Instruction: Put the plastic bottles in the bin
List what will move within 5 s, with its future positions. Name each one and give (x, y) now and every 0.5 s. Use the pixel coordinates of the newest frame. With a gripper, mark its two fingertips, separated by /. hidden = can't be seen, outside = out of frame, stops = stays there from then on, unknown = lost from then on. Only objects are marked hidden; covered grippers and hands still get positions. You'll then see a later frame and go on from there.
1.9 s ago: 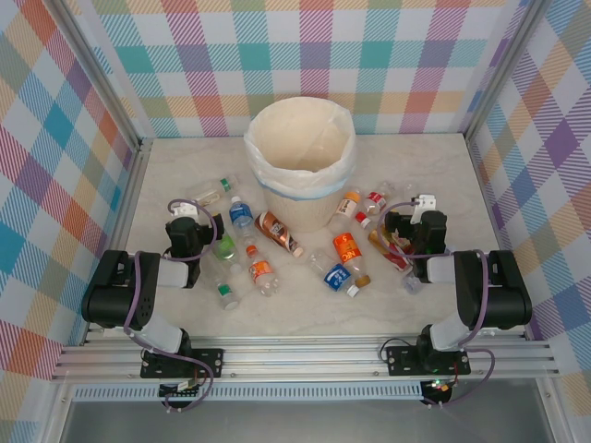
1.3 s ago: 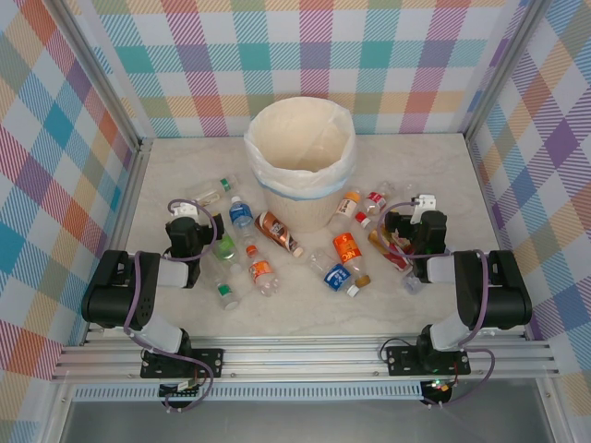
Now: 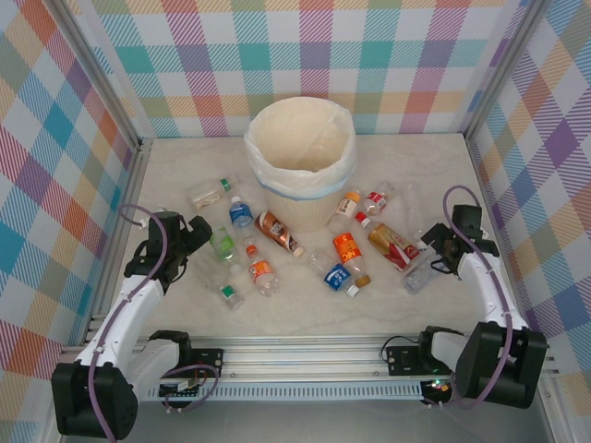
bluish clear bottle with white cap: (424, 272) (429, 275) (427, 255) (418, 199) (408, 144) (344, 73) (306, 113) hidden hidden hidden hidden
robot's left gripper: (170, 239)/(196, 218) (169, 244)/(196, 223) (171, 247)/(198, 227) (168, 250)/(192, 226) (175, 253)/(198, 228) (186, 253)/(208, 229) (182, 262)/(205, 238) (182, 270)/(207, 248) (189, 282)/(215, 260) (195, 271)/(220, 251) (200, 272)/(220, 258)
robot's right gripper: (435, 238)/(458, 261) (431, 256)/(449, 276) (433, 265)/(444, 280) (446, 242)/(455, 253) (400, 134)/(410, 137) (336, 65)/(344, 65) (298, 109)/(309, 106) (299, 131)/(320, 124) (319, 141)/(348, 127) (336, 168)/(365, 155) (343, 169)/(374, 157)

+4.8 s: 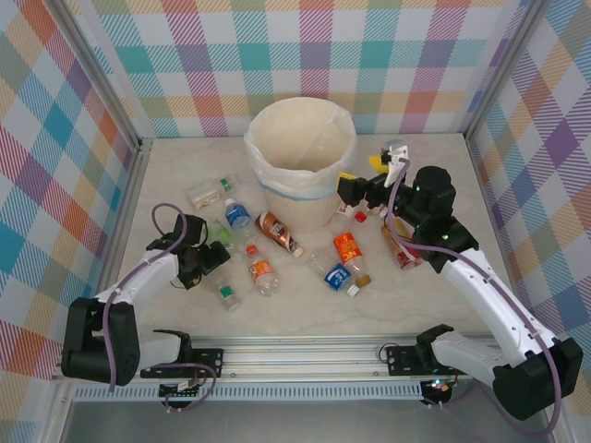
clear bottle with dark green band: (220, 283) (214, 270) (211, 242) (224, 160) (256, 112) (278, 116) hidden hidden hidden hidden hidden
robot's left gripper: (197, 268)/(221, 251) (200, 266)/(215, 255) (190, 222)/(204, 211) (209, 139)/(219, 131) (247, 83)/(260, 78) (272, 92)/(288, 91) (279, 116)/(301, 117) (285, 117)/(313, 119) (245, 103)/(276, 101) (217, 133)/(245, 120) (202, 178)/(229, 160)
robot's right gripper: (341, 170)/(371, 157) (346, 166)/(378, 155) (363, 161)/(399, 157) (378, 162)/(416, 164) (384, 166)/(421, 169) (385, 171)/(422, 175) (386, 173)/(424, 178) (385, 191)/(421, 196) (389, 220)/(423, 226) (385, 230)/(418, 233) (383, 242)/(407, 244)

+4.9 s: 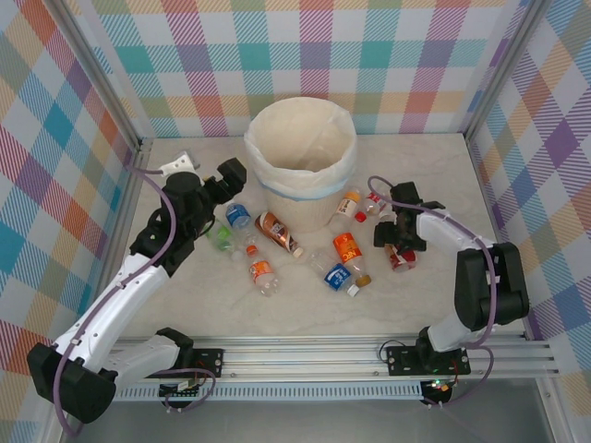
gold and red tea bottle: (396, 242) (393, 240) (394, 232) (396, 210) (377, 170) (342, 122) (318, 114) (308, 133) (312, 147) (299, 166) (296, 167)
robot's left gripper: (204, 172)/(231, 155) (201, 199)/(225, 178) (205, 204)/(226, 180) (207, 204)/(227, 181) (205, 210)/(224, 186) (198, 216)/(216, 191) (193, 224)/(210, 199) (190, 226)/(207, 201) (190, 227)/(207, 202) stops
robot's right gripper: (384, 240)/(411, 242) (381, 244)/(400, 246) (383, 235)/(402, 238) (386, 210)/(404, 213) (379, 154)/(395, 153) (327, 107)/(341, 103) (299, 116)/(315, 111) (301, 137)/(319, 129) (310, 150)/(329, 139) (301, 149)/(328, 136) (308, 148)/(343, 134)

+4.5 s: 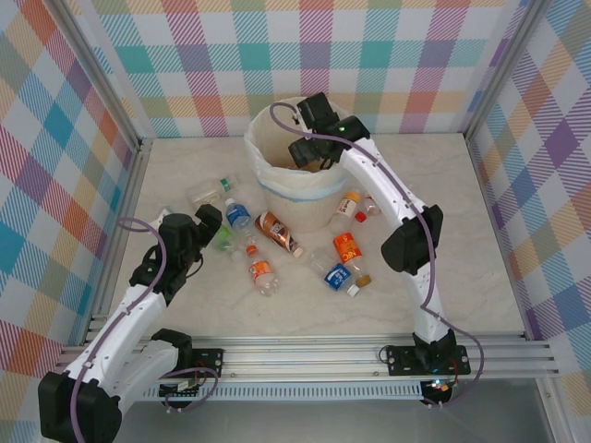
bottle with lime green label: (221, 237) (221, 237) (221, 237) (221, 237) (221, 237) (223, 237) (222, 234) (214, 208) (215, 169) (230, 111) (260, 105)
blue-label water bottle: (240, 221) (240, 221) (240, 221) (244, 220) (252, 220) stops
brown coffee bottle: (278, 234) (278, 234) (278, 234) (279, 236) (283, 244) stops
robot's left gripper: (191, 229)/(208, 204) (193, 231)/(210, 205) (199, 239)/(221, 216) (203, 240)/(227, 221) (206, 233)/(228, 219) (213, 228)/(227, 220) (215, 225)/(228, 217) (196, 203)/(209, 194) (203, 155)/(215, 151) (218, 91)/(232, 90) (256, 91)/(270, 90)
robot's right gripper: (302, 150)/(328, 136) (307, 147)/(342, 133) (344, 170)/(383, 164) (354, 166)/(393, 165) (358, 168)/(397, 167) (351, 176)/(389, 174) (355, 180)/(392, 179) (355, 186)/(390, 186) (341, 189)/(374, 183) (341, 188)/(374, 183) (345, 190)/(379, 185)

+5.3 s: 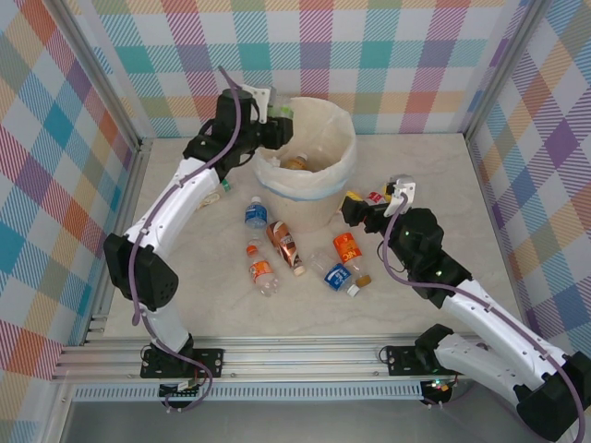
bottle with lime green label: (280, 127) (284, 138) hidden hidden hidden hidden hidden hidden hidden hidden hidden
large clear unlabelled bottle: hidden hidden hidden hidden hidden (415, 214) (415, 214) (417, 214) (420, 219) (422, 215) (412, 189)
robot's left gripper: (273, 113)/(289, 115) (273, 123)/(293, 128) (276, 123)/(304, 129) (253, 103)/(292, 110) (237, 131)/(276, 133) (208, 159)/(246, 152) (198, 177)/(233, 164) (193, 179)/(227, 164) (194, 181)/(227, 165) (193, 185)/(224, 168) (193, 189)/(224, 171)
robot's right gripper: (352, 189)/(386, 186) (355, 191)/(390, 189) (367, 194)/(403, 196) (378, 193)/(413, 199) (396, 201)/(429, 210) (403, 206)/(435, 214) (402, 209)/(429, 208) (404, 209)/(426, 206) (408, 213)/(425, 211) (412, 204)/(429, 203) (402, 174)/(418, 174)

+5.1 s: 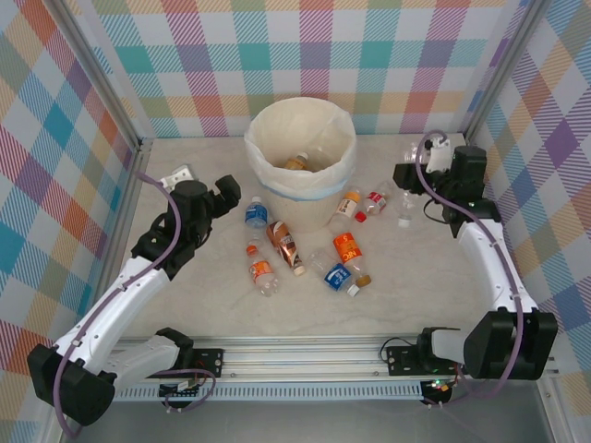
large clear unlabelled bottle: (410, 183) (368, 122) (331, 106) (314, 129) (297, 151) (294, 156) stops
orange-label bottle with bright orange cap: (261, 271) (261, 271) (261, 271) (261, 271) (261, 271) (261, 271) (261, 271) (261, 272) (258, 272) (254, 269) (246, 257)
robot's left gripper: (193, 190)/(223, 172) (190, 203)/(219, 183) (190, 210)/(217, 190) (192, 213)/(219, 193) (200, 217)/(227, 198) (213, 224)/(240, 206) (242, 241)/(269, 227) (244, 267)/(272, 254) (252, 273)/(275, 265) (252, 269)/(270, 263) (236, 250)/(253, 242)
robot's right gripper: (399, 163)/(414, 162) (353, 103)/(364, 97) (316, 91)/(331, 86) (311, 116)/(332, 108) (314, 128)/(343, 116) (351, 164)/(386, 157) (376, 176)/(414, 177) (382, 174)/(420, 177) (381, 175)/(419, 178) (378, 176)/(415, 179) (376, 176)/(413, 179)

